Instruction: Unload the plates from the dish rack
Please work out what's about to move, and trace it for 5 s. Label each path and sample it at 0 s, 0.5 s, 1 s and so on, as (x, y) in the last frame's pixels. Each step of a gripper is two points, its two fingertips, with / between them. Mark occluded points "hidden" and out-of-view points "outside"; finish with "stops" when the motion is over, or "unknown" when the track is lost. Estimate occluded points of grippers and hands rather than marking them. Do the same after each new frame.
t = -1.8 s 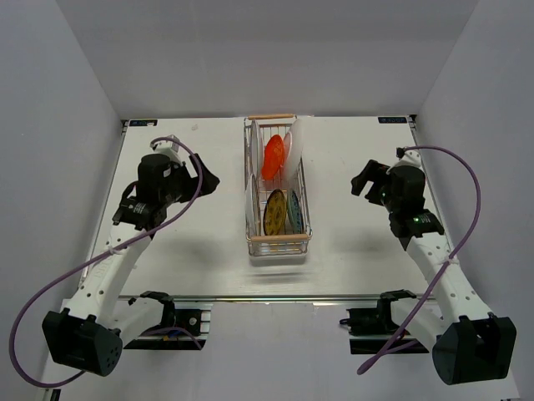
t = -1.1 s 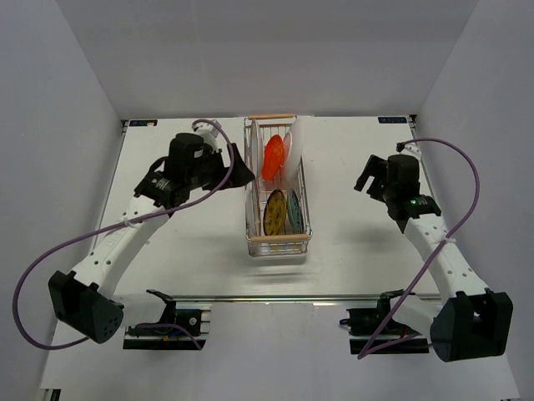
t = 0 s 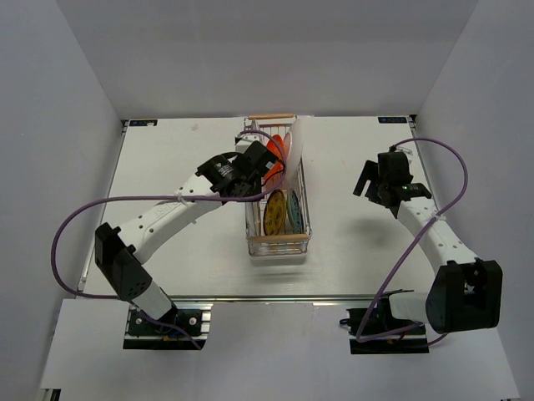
white plate with red characters: (251, 205) (251, 205) (253, 197) (252, 185) (225, 167) (202, 169) (189, 186) (186, 200) (186, 204) (186, 208) (185, 209)
robot's left gripper: (247, 194)/(253, 194) (245, 194)/(250, 194) (244, 188)/(249, 188) (228, 171)/(231, 171) (198, 163)/(200, 162) (175, 161)/(177, 160) (161, 196)/(162, 194) (162, 212)/(164, 210) (164, 233)/(170, 223) (158, 242)/(173, 220) (154, 210)/(173, 188)
robot's right gripper: (360, 190)/(386, 199) (360, 190)/(386, 198) (360, 190)/(385, 198) (360, 191)/(385, 199) (360, 191)/(385, 199) (360, 191)/(385, 199) (357, 188)/(382, 196) (351, 185)/(376, 193) (321, 185)/(345, 186) (287, 197)/(311, 190) (264, 203)/(288, 193)

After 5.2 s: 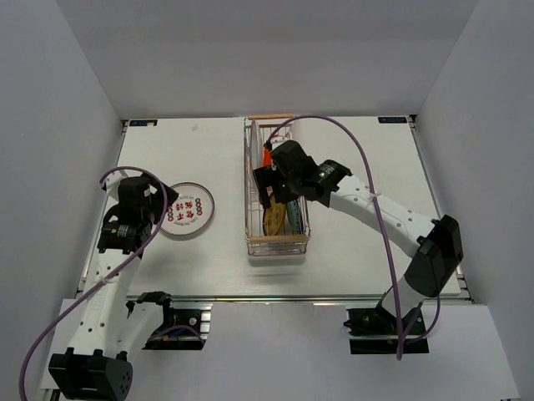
yellow patterned plate: (275, 213) (275, 213) (275, 213) (275, 213) (276, 213) (310, 190) (344, 167) (356, 185) (353, 197) stops
robot's left gripper: (153, 212)/(172, 190) (154, 215)/(173, 193) (154, 216)/(173, 195) (154, 216)/(173, 195) (154, 216)/(173, 195) (154, 216)/(173, 195) (153, 215)/(173, 194) (159, 210)/(179, 190) (165, 206)/(186, 189) (163, 210)/(183, 191) (161, 217)/(181, 197)
robot's right gripper: (261, 201)/(285, 192) (259, 200)/(284, 192) (262, 202)/(287, 197) (274, 202)/(281, 201) (283, 199)/(285, 198) (286, 175)/(287, 174) (356, 153)/(357, 153) (376, 188)/(377, 188) (368, 196)/(369, 196) (366, 193)/(381, 210) (313, 166)/(337, 167)

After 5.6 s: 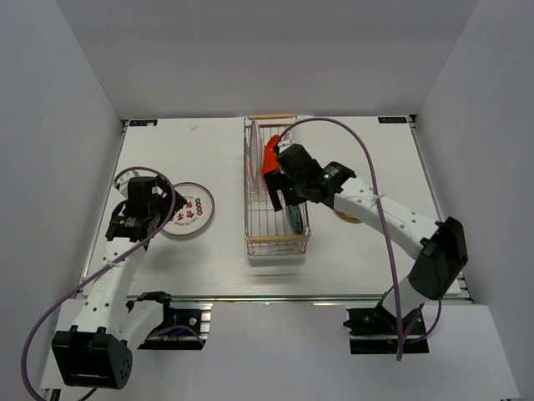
blue-green patterned plate: (295, 212) (295, 212) (294, 207) (294, 197) (309, 173) (357, 176) (353, 194) (354, 197) stops
robot's right gripper: (274, 203)/(299, 193) (277, 212)/(290, 208) (284, 206)/(287, 205) (283, 195)/(284, 195) (302, 156)/(304, 156) (348, 169)/(350, 170) (341, 185)/(344, 185) (334, 187)/(346, 187) (329, 194)/(354, 193) (315, 207)/(340, 206) (310, 209)/(335, 208)

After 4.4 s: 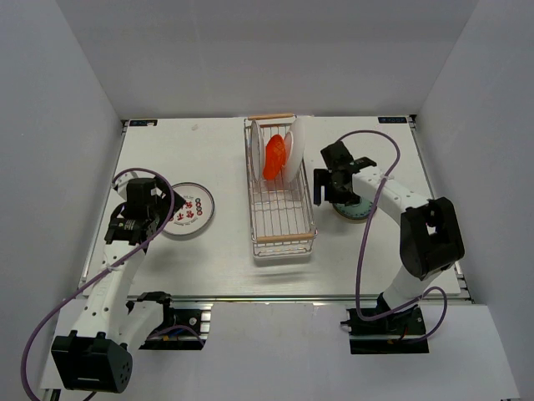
white plate with red characters: (257, 151) (256, 151) (255, 151) (255, 151) (255, 151) (255, 151) (255, 151) (253, 144) (227, 134) (195, 181) (187, 198)
robot's left gripper: (160, 219)/(180, 199) (160, 218)/(180, 198) (162, 216)/(182, 197) (202, 159)/(224, 148) (244, 141)/(270, 137) (253, 142)/(262, 141) (261, 143)/(263, 142) (259, 135)/(261, 134) (245, 113)/(247, 112) (201, 162)/(203, 162) (196, 183)/(198, 182)
robot's right gripper: (319, 204)/(344, 204) (311, 208)/(336, 208) (318, 207)/(344, 208) (355, 188)/(380, 198) (360, 189)/(385, 199) (359, 191)/(384, 201) (357, 193)/(382, 203) stops

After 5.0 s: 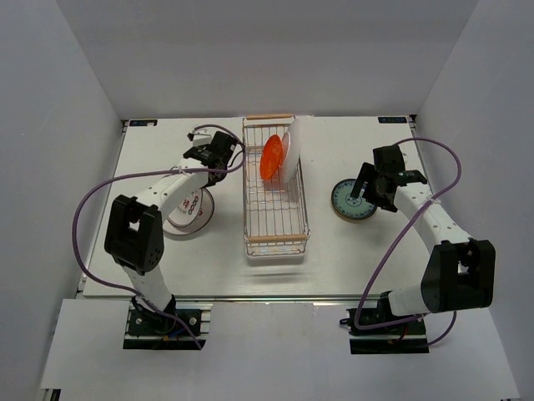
robot's left gripper: (197, 183)/(198, 182) (196, 189)/(205, 188) (186, 191)/(211, 185) (169, 194)/(196, 180) (167, 207)/(191, 191) (168, 208)/(192, 191) (169, 208)/(193, 191) (167, 208)/(191, 191) (164, 210)/(187, 192) (161, 211)/(184, 192) (160, 211)/(183, 192)
robot's right gripper: (357, 197)/(382, 206) (359, 199)/(385, 208) (366, 184)/(393, 194) (310, 152)/(338, 150) (251, 146)/(277, 140) (256, 146)/(281, 142) (260, 147)/(283, 142) (264, 148)/(282, 145) (272, 146)/(282, 144) (278, 142)/(279, 142) (279, 137)/(280, 137)

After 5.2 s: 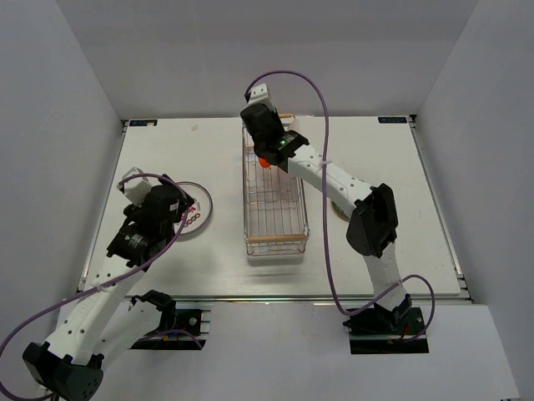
orange plate: (267, 145) (300, 126) (349, 154) (364, 188) (359, 197) stops
robot's left gripper: (159, 211)/(182, 192) (161, 211)/(184, 192) (172, 207)/(197, 191) (177, 205)/(203, 191) (185, 201)/(210, 189) (193, 187)/(220, 179) (252, 142)/(280, 143) (276, 150)/(303, 157) (275, 147)/(295, 151) (285, 145)/(293, 147) (282, 143)/(287, 144)
robot's right gripper: (276, 128)/(277, 128) (298, 112)/(298, 112) (388, 149)/(388, 149) (382, 189)/(382, 189) (374, 186)/(388, 194) (364, 189)/(384, 203) (380, 179)/(402, 193) (384, 181)/(406, 196) (384, 185)/(407, 200) stops

